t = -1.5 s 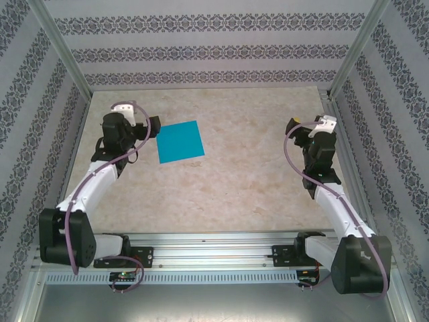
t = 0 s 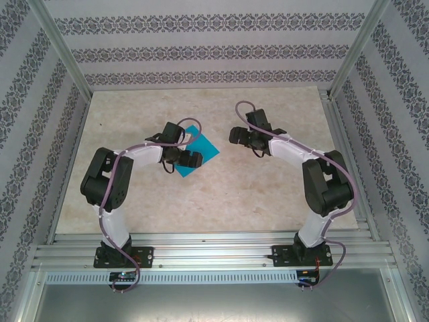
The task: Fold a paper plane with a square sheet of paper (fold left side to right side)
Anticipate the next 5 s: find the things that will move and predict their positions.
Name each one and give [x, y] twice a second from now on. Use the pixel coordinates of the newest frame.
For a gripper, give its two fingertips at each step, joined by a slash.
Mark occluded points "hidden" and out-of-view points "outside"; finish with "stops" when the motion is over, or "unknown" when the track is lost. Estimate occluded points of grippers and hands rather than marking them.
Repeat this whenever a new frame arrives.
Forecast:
blue paper sheet: [188, 151] [189, 152] [189, 152] [190, 153] [190, 153] [190, 152] [194, 149] [207, 143] [219, 138] [224, 137] [224, 140]
robot's left gripper: [182, 161]/[199, 163] [173, 151]/[188, 149] [174, 155]/[187, 151] [175, 154]/[187, 151] [175, 154]/[187, 151] [175, 156]/[188, 152] [155, 141]/[168, 136] [163, 128]/[172, 127] [193, 109]/[192, 125] [197, 120]/[198, 134] [203, 119]/[204, 133]
robot's right gripper: [233, 137]/[251, 141] [216, 141]/[234, 144] [204, 148]/[223, 150] [202, 150]/[220, 152] [194, 149]/[210, 152] [196, 151]/[202, 153] [201, 144]/[204, 145] [222, 125]/[224, 125] [228, 135]/[229, 134] [229, 142]/[230, 140] [225, 147]/[226, 146]

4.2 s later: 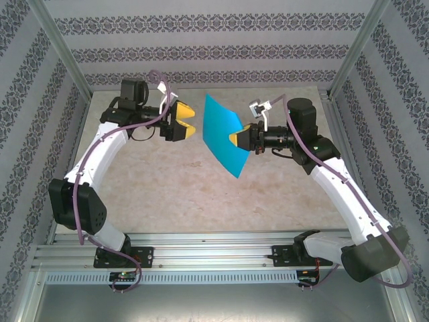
blue paper sheet: [224, 135] [224, 138] [223, 141] [223, 144] [213, 164] [208, 167] [209, 167] [211, 167] stops
robot's left gripper: [194, 115]/[195, 130] [200, 119]/[202, 133] [204, 121]/[204, 132] [201, 136]/[201, 136] [194, 164]/[194, 164] [192, 163]/[192, 163] [191, 163]/[196, 161] [194, 161]/[200, 158] [199, 158]/[204, 155] stops
robot's right gripper: [229, 139]/[230, 137] [227, 145]/[227, 143] [226, 146]/[227, 144] [238, 135]/[247, 130] [245, 153]/[258, 156] [219, 162]/[226, 166] [216, 164]/[222, 168] [214, 161]/[220, 165] [213, 159]/[220, 164] [206, 159]/[213, 164] [205, 164]/[209, 167]

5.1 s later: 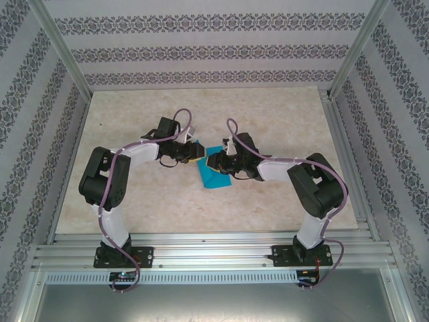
robot's left gripper: [201, 158]/[206, 156] [195, 152]/[204, 148] [195, 168]/[205, 163] [204, 164]/[211, 160] [207, 162]/[214, 159] stops
robot's right gripper: [205, 165]/[208, 167] [211, 168]/[211, 168] [220, 171]/[220, 171] [222, 172]/[222, 172] [226, 168]/[230, 172] [234, 168]/[238, 171] [234, 168]/[238, 171] [234, 169]/[238, 172] [232, 170]/[236, 173] stops

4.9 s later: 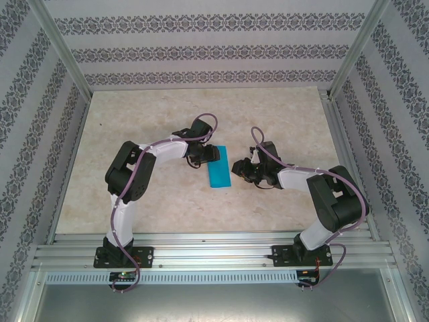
robot's left gripper: [206, 162]/[216, 160] [206, 163]/[216, 160] [206, 163]/[216, 160] [206, 163]/[217, 160] [206, 163]/[217, 161] [206, 162]/[218, 160] [206, 153]/[216, 151] [216, 164]/[223, 162] [213, 168]/[220, 166] stops
robot's right gripper: [231, 171]/[235, 173] [231, 171]/[234, 174] [229, 173]/[232, 175] [225, 175]/[227, 176] [225, 176]/[227, 177] [225, 177]/[227, 179] [225, 177]/[227, 179] [225, 177]/[227, 179] [224, 177]/[227, 179] [224, 176]/[227, 177] [221, 162]/[223, 164]

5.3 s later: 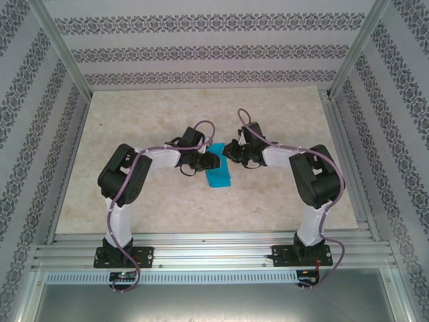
robot's left gripper: [213, 168]/[219, 167] [213, 168]/[219, 167] [213, 169]/[220, 167] [214, 174]/[221, 174] [212, 180]/[219, 180] [208, 163]/[213, 161] [208, 169]/[214, 168] stops
robot's right gripper: [222, 154]/[224, 155] [220, 153]/[221, 154] [220, 154]/[221, 155] [218, 155]/[219, 156] [217, 156]/[219, 157] [217, 156]/[219, 157] [217, 156]/[219, 156] [219, 147]/[223, 149] [216, 175]/[216, 175] [212, 185]/[212, 185] [212, 190]/[212, 190]

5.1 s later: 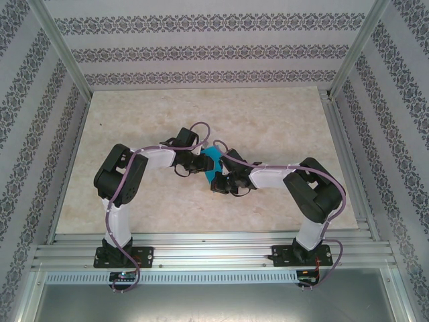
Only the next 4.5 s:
robot's left gripper: [209, 171]/[213, 170] [208, 170]/[213, 169] [205, 166]/[211, 165] [202, 159]/[208, 158] [197, 153]/[203, 152] [186, 142]/[191, 141] [205, 158]/[209, 157] stops
robot's right gripper: [212, 190]/[212, 190] [212, 190]/[212, 190] [212, 190]/[212, 190] [211, 189]/[211, 189] [211, 189]/[211, 189] [211, 189]/[211, 189] [211, 189]/[211, 189] [207, 183]/[207, 183] [204, 179]/[204, 179] [209, 187]/[209, 187]

